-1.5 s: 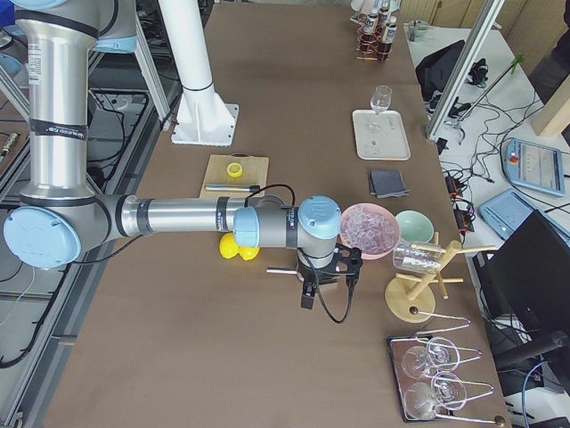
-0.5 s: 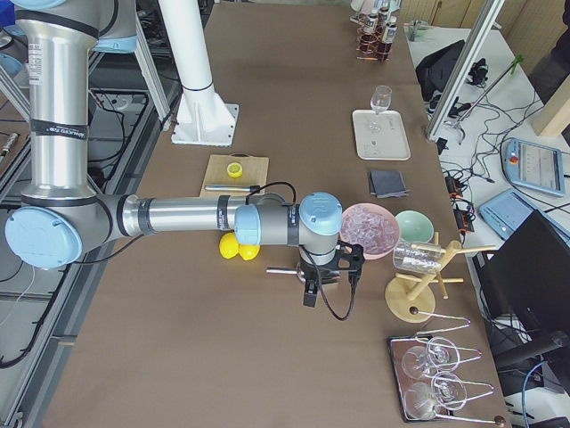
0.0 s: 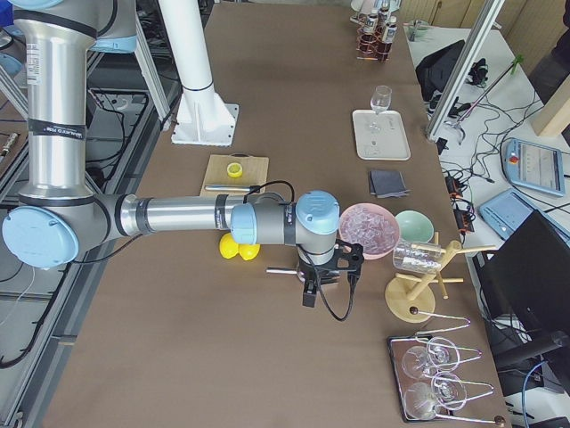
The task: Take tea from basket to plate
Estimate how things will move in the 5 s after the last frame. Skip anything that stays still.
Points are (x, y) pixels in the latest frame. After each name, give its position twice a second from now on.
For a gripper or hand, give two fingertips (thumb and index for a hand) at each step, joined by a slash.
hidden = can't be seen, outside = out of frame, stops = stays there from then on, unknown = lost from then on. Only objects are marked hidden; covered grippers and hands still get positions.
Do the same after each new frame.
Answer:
robot's left gripper: outside/(309, 5) outside/(309, 4) outside/(316, 1) outside outside outside outside outside outside (377, 1)/outside (379, 2)/outside
robot's right gripper: (316, 270)/(311, 301) (317, 270)/(312, 301) (318, 268)/(313, 299) (321, 259)/(317, 290) (336, 238)/(336, 267) (353, 223)/(362, 251) (356, 196)/(374, 217) (349, 172)/(372, 187) (346, 145)/(370, 153) (332, 122)/(356, 127) (321, 110)/(346, 113)

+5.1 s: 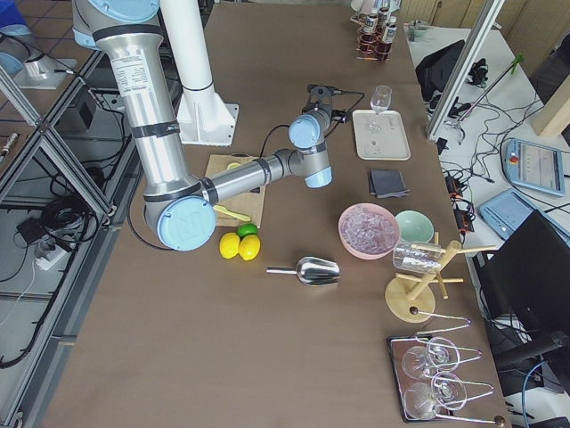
dark tea bottle with white cap: (387, 40) (385, 36) (381, 35) (359, 49) (338, 63) (322, 78) (316, 93) (309, 109) hidden hidden hidden
copper wire basket: (374, 38) (372, 35) (368, 33) (346, 46) (324, 59) (309, 73) (304, 87) (299, 101) (299, 109) (299, 113) (299, 115)
robot's left gripper: (379, 2)/outside outside outside outside (331, 9)/(336, 9) (313, 37)/(318, 37) (309, 58)/(314, 58) (304, 69)/(310, 68) (301, 73)/(307, 73) (298, 76)/(304, 76) (297, 76)/(302, 75)
robot's right gripper: (319, 109)/(344, 112) (315, 101)/(340, 105) (315, 100)/(339, 106) (313, 101)/(338, 106) (312, 102)/(337, 107) (311, 104)/(336, 108) (307, 110)/(332, 114) (307, 111)/(332, 116) (307, 111)/(332, 116) (307, 112)/(332, 117) (302, 102)/(326, 108)

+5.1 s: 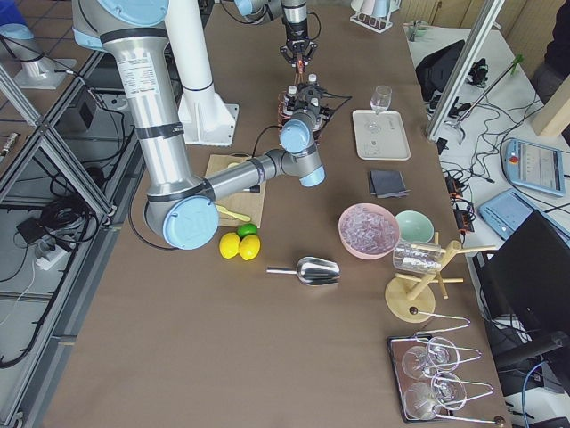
dark tea bottle with white cap: hidden hidden hidden hidden hidden hidden hidden hidden (313, 109) (327, 95) (346, 88)
copper wire basket: (299, 116) (299, 116) (299, 117) (299, 117) (299, 116) (298, 116) (297, 115) (298, 114) (298, 114) (301, 111) (305, 103)
robot's left gripper: (297, 76)/(302, 75) (296, 76)/(302, 76) (295, 77)/(301, 76) (295, 77)/(300, 76) (295, 76)/(300, 76) (295, 75)/(300, 74) (296, 73)/(302, 72) (297, 71)/(302, 71) (297, 71)/(303, 71) (297, 71)/(303, 70) (306, 58)/(312, 57)
robot's right gripper: (302, 99)/(326, 106) (301, 99)/(324, 105) (304, 97)/(326, 103) (307, 99)/(328, 105) (308, 99)/(328, 105) (314, 103)/(322, 105) (313, 104)/(321, 106) (313, 96)/(321, 98) (315, 84)/(323, 87) (326, 65)/(334, 68) (347, 61)/(356, 63)

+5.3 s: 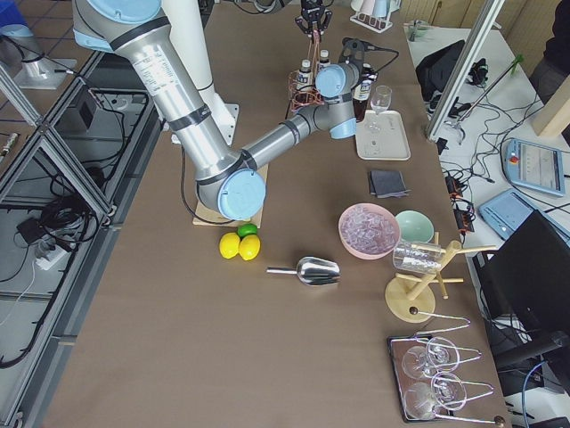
dark tea bottle with white cap: (362, 96) (367, 112) (372, 128) stops
copper wire basket: (310, 89) (323, 75) (336, 60) (358, 50) (366, 46) (369, 44) stops
robot's left gripper: (313, 47)/(319, 46) (332, 23)/(337, 21) (344, 15)/(349, 14) (361, 11)/(366, 10) (378, 2)/(383, 2) outside outside outside outside outside outside
robot's right gripper: (362, 69)/(371, 71) (376, 85)/(384, 88) (375, 102)/(382, 105) (373, 107)/(380, 110) (368, 102)/(383, 107) (362, 92)/(382, 101) (353, 75)/(375, 84) (337, 85)/(359, 96) (323, 144)/(344, 156) (296, 196)/(314, 215) (282, 237)/(288, 265)

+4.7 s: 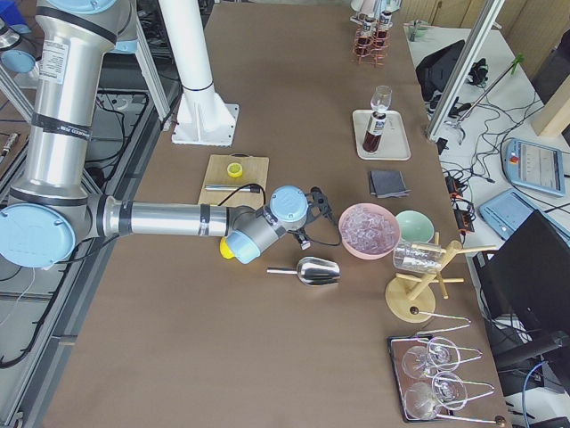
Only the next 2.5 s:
reacher stick with green handle: (485, 95) (485, 95) (485, 95) (485, 95) (479, 64) (470, 24)
human hand: outside outside (546, 45)/(536, 52) (526, 62)/(517, 67) (517, 50)/(509, 55) (512, 28)/(505, 34)
robot's right gripper: (288, 215)/(301, 239) (280, 261)/(279, 291) (280, 287)/(273, 317) (287, 285)/(279, 314) stops

